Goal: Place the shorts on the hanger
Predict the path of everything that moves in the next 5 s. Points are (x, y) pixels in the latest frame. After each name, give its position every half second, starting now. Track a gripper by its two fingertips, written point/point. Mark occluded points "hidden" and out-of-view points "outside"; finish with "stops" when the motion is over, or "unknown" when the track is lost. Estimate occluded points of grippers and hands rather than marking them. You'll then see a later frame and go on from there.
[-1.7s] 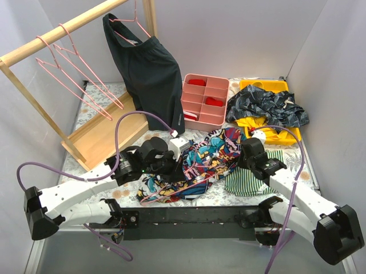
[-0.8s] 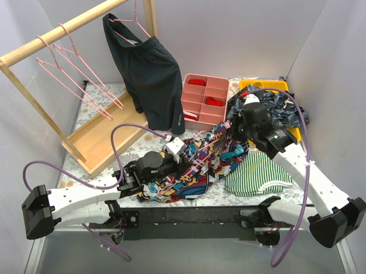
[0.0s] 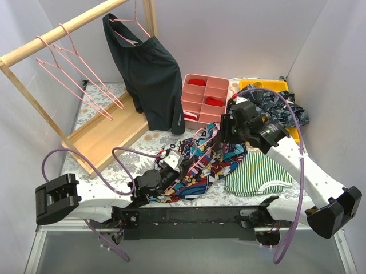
pink wire hanger: (198, 156) (201, 157) (206, 162) (212, 166) (216, 171) (215, 170) (210, 157) (210, 149) (211, 145) (210, 146) (210, 142)
robot's left gripper: (193, 157)/(194, 158) (195, 156)/(197, 157) (205, 160)/(206, 161) (196, 150)/(211, 162) (181, 176)/(193, 182) (180, 178)/(186, 181) (171, 173)/(172, 173) (172, 173)/(174, 173) (186, 169)/(188, 169) (180, 177)/(181, 177) (202, 160)/(203, 160)
robot's right gripper: (218, 137)/(228, 137) (222, 127)/(231, 131) (221, 138)/(223, 140) (225, 143)/(225, 143) (231, 145)/(231, 145) (231, 147)/(231, 147) (232, 134)/(232, 134) (233, 126)/(233, 126) (236, 121)/(236, 121) stops

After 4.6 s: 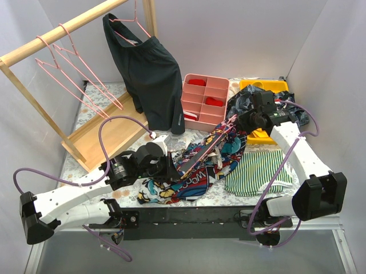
colorful comic-print shorts: (194, 164) (193, 166) (193, 167) (194, 168) (194, 168) (194, 168) (194, 167) (192, 162) (180, 152) (169, 148) (161, 143)
pink wire hanger: (209, 146) (210, 142) (210, 146) (209, 148) (209, 148) (210, 149) (208, 140) (205, 123) (190, 104) (173, 97) (161, 90)
robot's left gripper: (180, 177)/(181, 177) (202, 160)/(203, 160) (184, 154)/(199, 158) (177, 171)/(192, 183) (185, 161)/(198, 173) (196, 167)/(198, 169) (192, 160)/(194, 161) (183, 147)/(185, 148) (159, 132)/(161, 133) (142, 129)/(144, 131) (144, 123)/(146, 124)
robot's right gripper: (235, 124)/(235, 124) (234, 123)/(234, 123) (231, 131)/(231, 131) (229, 132)/(229, 132) (228, 132)/(228, 132) (226, 131)/(226, 131) (220, 115)/(231, 124) (229, 83)/(246, 93) (231, 89)/(247, 97) (208, 106)/(222, 112) (175, 140)/(189, 141)

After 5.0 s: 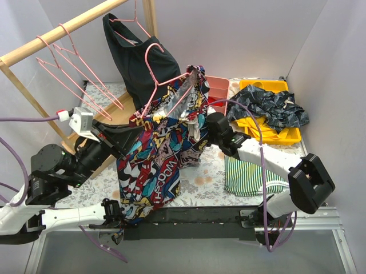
colorful comic-print shorts: (162, 143) (156, 140) (149, 137) (144, 131) (146, 117) (142, 102) (136, 91) (138, 87) (139, 85) (139, 87) (139, 88)
pink wire hanger: (162, 90) (147, 85) (132, 80) (128, 71) (127, 59) (120, 46) (124, 33) (124, 29) (125, 29) (127, 32) (128, 33)
robot's left gripper: (142, 124)/(144, 125) (142, 121)/(144, 121) (123, 118)/(126, 119) (130, 107)/(133, 106) (151, 94)/(153, 93) (132, 75)/(135, 74) (142, 61)/(145, 60) (137, 54)/(139, 52) (136, 54)/(138, 53) (133, 66)/(157, 57) (163, 89)/(189, 87)
robot's right gripper: (178, 139)/(192, 140) (163, 138)/(176, 140) (148, 133)/(162, 135) (143, 130)/(157, 130) (154, 135)/(166, 135) (156, 144)/(168, 142) (161, 150)/(173, 148) (175, 153)/(188, 149) (179, 153)/(192, 149) (184, 151)/(199, 147) (201, 133)/(220, 131)

